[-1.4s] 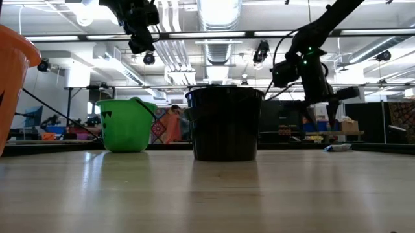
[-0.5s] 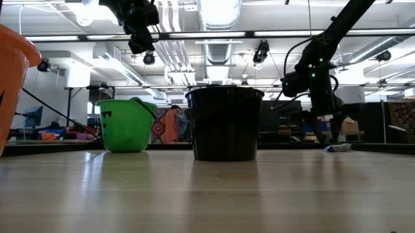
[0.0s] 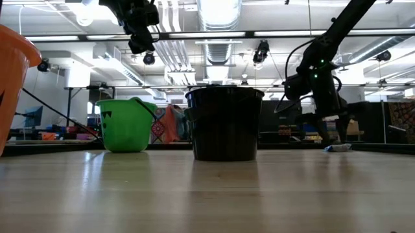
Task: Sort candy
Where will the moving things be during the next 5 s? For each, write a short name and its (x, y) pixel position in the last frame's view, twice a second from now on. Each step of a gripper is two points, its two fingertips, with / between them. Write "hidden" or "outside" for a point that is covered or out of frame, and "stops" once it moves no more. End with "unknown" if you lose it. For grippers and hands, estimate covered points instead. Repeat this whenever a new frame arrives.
blue and white wrapped candy: (338, 148) (330, 141) (323, 134) (316, 127) (290, 93) (264, 60) (237, 38) (217, 34) (210, 34) (206, 32) (204, 30)
robot's left gripper: (153, 48)/(152, 42) (154, 48)/(153, 42) (154, 48)/(153, 42) (154, 51)/(154, 45) (158, 48)/(157, 42) (171, 33)/(168, 24) (189, 21)/(185, 12) (197, 36)/(195, 27) (200, 32)/(198, 23) (204, 32)/(202, 23) (206, 25)/(205, 23)
robot's right gripper: (329, 145)/(342, 144) (331, 151)/(342, 151) (335, 151)/(335, 151) (314, 132)/(315, 132) (288, 97)/(289, 97) (255, 64)/(255, 64) (232, 36)/(232, 36) (212, 35)/(212, 35) (208, 36)/(208, 36) (203, 32)/(203, 32) (201, 30)/(202, 31)

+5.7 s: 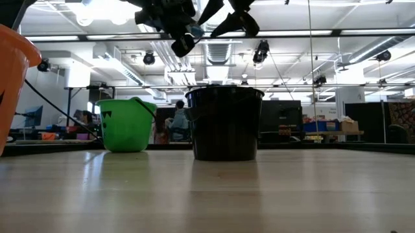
blue and white wrapped candy: (195, 30) (165, 65) (139, 85) (136, 87) hidden hidden hidden hidden hidden hidden hidden
robot's left gripper: (195, 24)/(195, 23) (169, 56)/(169, 56) (145, 78)/(145, 78) (137, 81)/(137, 80) (130, 82)/(132, 77) (156, 64)/(157, 56) (176, 26)/(175, 18) (173, 4)/outside outside outside outside
robot's right gripper: (199, 25)/(209, 36) (231, 47)/(241, 53) (244, 55)/(255, 58) (244, 55)/(255, 58) (244, 56)/(256, 60) (237, 53)/(249, 57) (231, 49)/(243, 53) (222, 40)/(234, 47) (232, 26)/(244, 32) (243, 34)/(254, 34) (243, 46)/(254, 46)

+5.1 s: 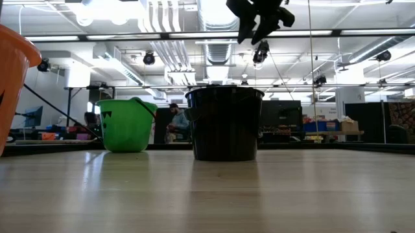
robot's left gripper: outside outside outside outside outside outside outside outside outside (116, 19)/(113, 8) (126, 47)/(122, 37)
robot's right gripper: (240, 44)/(251, 45) (232, 32)/(244, 37) (227, 17)/(240, 24) (241, 23)/(255, 29) (267, 42)/(281, 48) (295, 41)/(302, 55) (315, 39)/(311, 58) (336, 51)/(327, 70) (346, 48)/(333, 68) (346, 53)/(334, 73) (346, 53)/(334, 73)

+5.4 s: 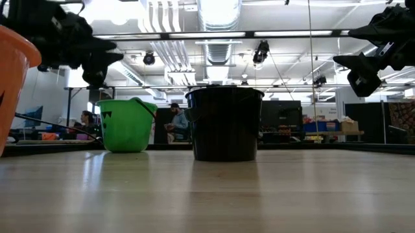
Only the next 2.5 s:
robot's left gripper: (123, 54)/(118, 45) (115, 49)/(107, 40) (101, 33)/(90, 24) (101, 48)/(91, 40) (108, 66)/(101, 59) (108, 64)/(101, 56)

